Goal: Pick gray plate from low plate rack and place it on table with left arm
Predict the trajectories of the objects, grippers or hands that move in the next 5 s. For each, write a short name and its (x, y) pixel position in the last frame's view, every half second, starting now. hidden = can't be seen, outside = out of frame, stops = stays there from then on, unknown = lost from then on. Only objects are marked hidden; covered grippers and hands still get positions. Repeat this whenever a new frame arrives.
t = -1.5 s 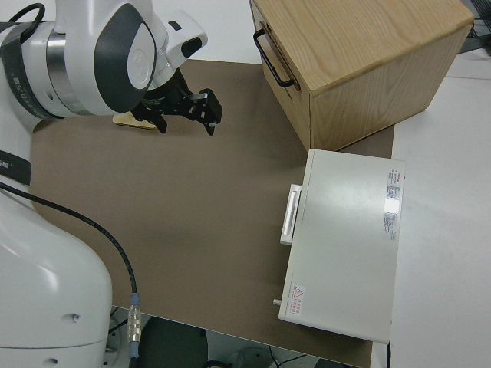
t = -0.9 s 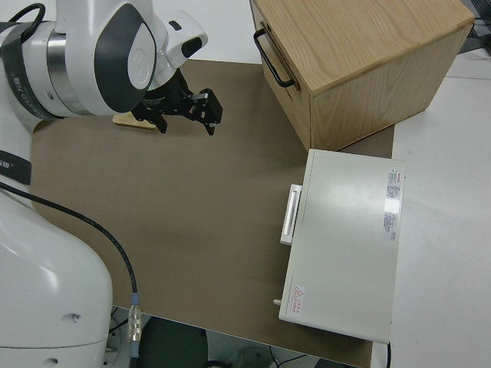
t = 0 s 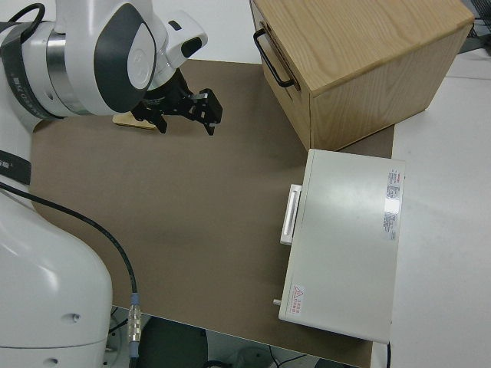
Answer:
gray plate: hidden hidden hidden hidden (16, 190) (20, 192) (26, 192) (33, 192) (38, 193) (40, 194) (42, 196)

